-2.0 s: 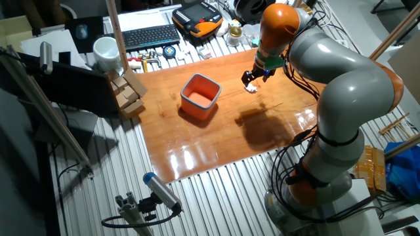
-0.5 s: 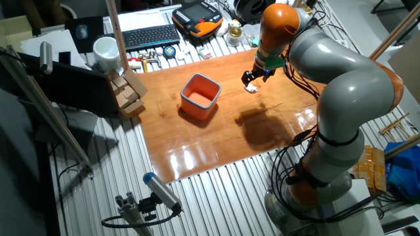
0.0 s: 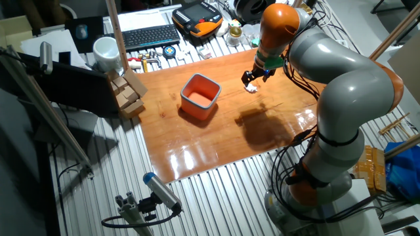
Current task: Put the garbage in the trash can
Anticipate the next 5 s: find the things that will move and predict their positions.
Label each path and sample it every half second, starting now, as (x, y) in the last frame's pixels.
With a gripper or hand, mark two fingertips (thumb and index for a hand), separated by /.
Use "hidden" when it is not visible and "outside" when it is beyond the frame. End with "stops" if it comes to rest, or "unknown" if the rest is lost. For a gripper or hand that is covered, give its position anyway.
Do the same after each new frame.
gripper: (246, 85)/(262, 81) (246, 85)/(262, 81) (248, 85)/(260, 81) (251, 85)/(256, 83) (254, 84)/(254, 84) (254, 84)/(254, 84) (254, 85)/(254, 85) (256, 84)/(256, 84) stops

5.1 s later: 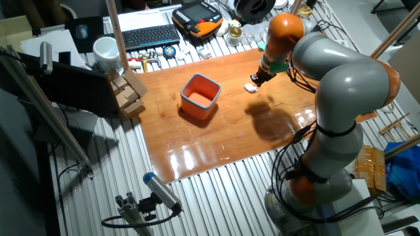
gripper: (257, 85)/(257, 85) (257, 85)/(257, 85) (257, 85)/(257, 85) (257, 83)/(257, 83) (254, 84)/(254, 84) (254, 84)/(254, 84) (254, 83)/(254, 83) (254, 83)/(254, 83) (253, 84)/(254, 83) (250, 84)/(257, 83) (247, 86)/(259, 83)

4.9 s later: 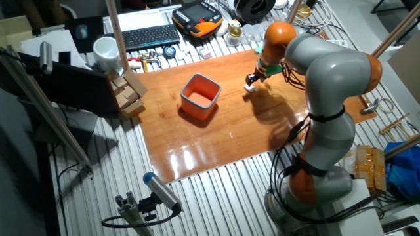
crumpled white paper: (251, 88) (251, 88) (251, 88) (251, 88) (251, 88) (250, 87) (250, 87) (250, 86) (248, 84) (246, 82) (243, 81)
gripper: (249, 85)/(258, 82) (246, 87)/(258, 84) (246, 88)/(257, 85) (246, 89)/(257, 86) (247, 90)/(257, 87) (248, 90)/(255, 88) (251, 89)/(252, 89) (251, 88)/(252, 88) (251, 86)/(251, 86) (249, 84)/(249, 84) (246, 84)/(246, 84)

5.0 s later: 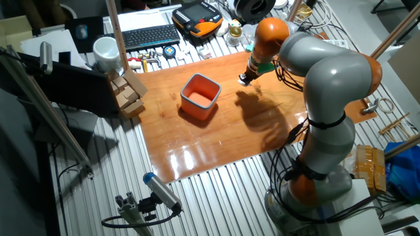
crumpled white paper: (243, 81) (243, 81) (243, 82) (242, 81) (237, 78) (231, 76) (226, 77) (226, 77) (225, 76) (221, 77) (213, 80)
gripper: (246, 84)/(246, 83) (244, 84)/(244, 83) (244, 84)/(245, 84) (244, 84)/(244, 83) (239, 80)/(240, 80) (233, 77)/(233, 77) (229, 77)/(229, 77) (228, 77)/(229, 77) (228, 78)/(228, 78) (223, 75)/(223, 75) (214, 79)/(214, 79)

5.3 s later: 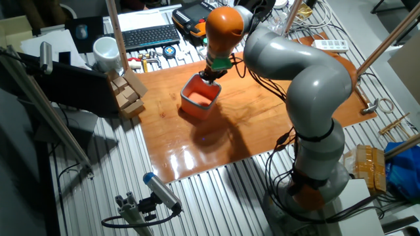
human hand: outside outside outside outside outside outside outside (151, 13)/(158, 12) (153, 30)/(159, 32) stops
gripper: (211, 82)/(211, 82) (208, 85)/(210, 85) (205, 85)/(215, 84) (214, 82)/(221, 81) (228, 80)/(228, 80) (238, 78)/(238, 78) stops

